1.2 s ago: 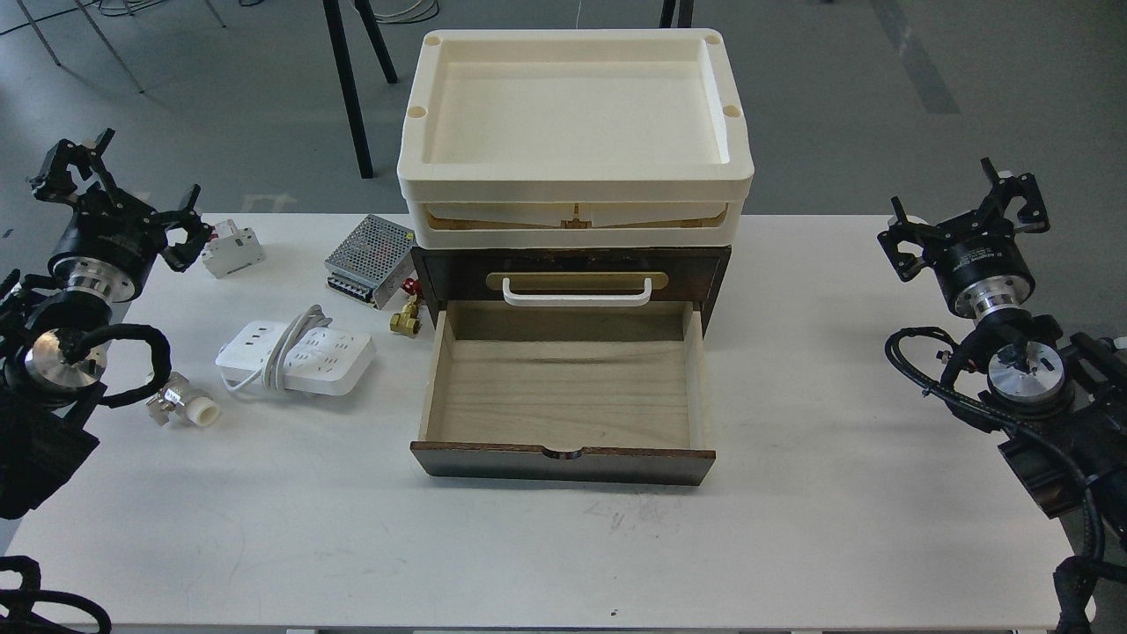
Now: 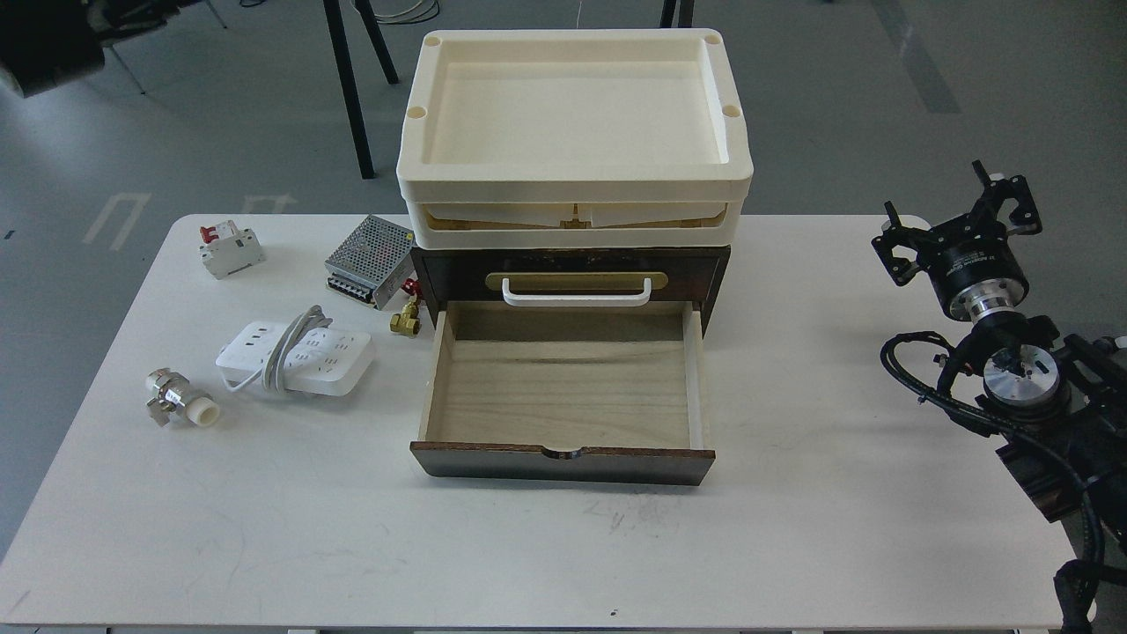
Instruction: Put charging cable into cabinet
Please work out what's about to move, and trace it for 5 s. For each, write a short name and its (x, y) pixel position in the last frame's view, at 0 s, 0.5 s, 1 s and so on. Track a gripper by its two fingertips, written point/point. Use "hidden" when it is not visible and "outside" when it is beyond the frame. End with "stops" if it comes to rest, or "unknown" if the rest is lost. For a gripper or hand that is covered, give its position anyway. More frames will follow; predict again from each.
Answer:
white power strip with coiled cable: (296, 358) (296, 358) (296, 358) (273, 288) (244, 194) (306, 89) (488, 101) (615, 345) (604, 385) (581, 374) (580, 410)
robot's left gripper: outside/(234, 32) (333, 315)/(280, 285) (314, 337)/(282, 323) (292, 338)/(280, 334) (269, 288)/(266, 287) outside (651, 55)/(649, 53) (647, 379)/(644, 376) (592, 371)/(589, 368) (576, 355)/(562, 344) (612, 372)/(562, 332)
robot's right gripper: (969, 166)/(888, 202) (961, 166)/(881, 204) (960, 167)/(881, 205) (955, 169)/(877, 208) (955, 169)/(877, 208) (950, 170)/(873, 209) stops

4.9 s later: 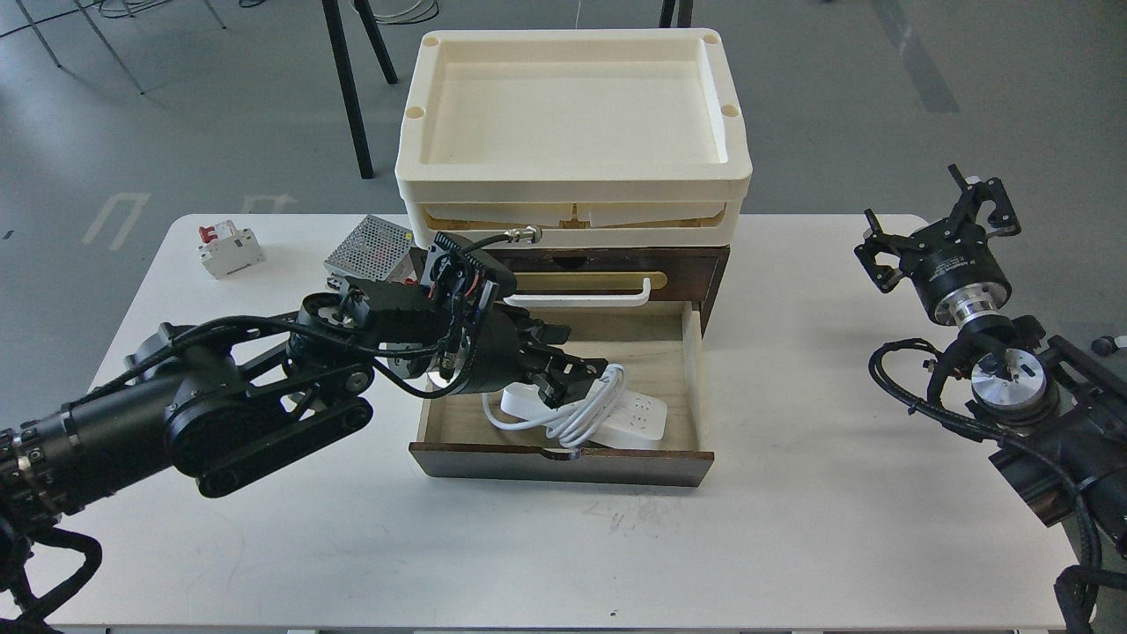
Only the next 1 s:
robot's left gripper: (595, 384)/(547, 344) outside/(579, 33) outside/(241, 14)

